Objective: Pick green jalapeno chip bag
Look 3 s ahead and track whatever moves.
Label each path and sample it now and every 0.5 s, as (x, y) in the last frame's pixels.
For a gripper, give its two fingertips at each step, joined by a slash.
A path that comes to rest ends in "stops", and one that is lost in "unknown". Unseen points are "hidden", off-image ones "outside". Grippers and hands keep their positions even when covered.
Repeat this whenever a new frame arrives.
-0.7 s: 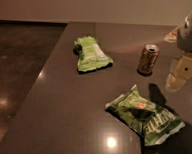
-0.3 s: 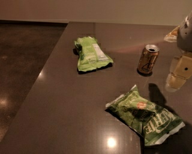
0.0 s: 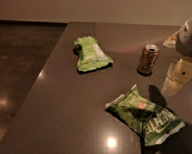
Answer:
dark green jalapeno chip bag: (145, 117) (145, 117) (145, 117) (145, 117) (145, 117) (143, 115) (139, 108)
robot gripper: (166, 94)/(164, 44) (151, 108)/(156, 60) (137, 121)/(146, 72) (127, 125)/(139, 81) (124, 124)/(137, 90) (125, 117)/(135, 96) (125, 105)/(131, 96)

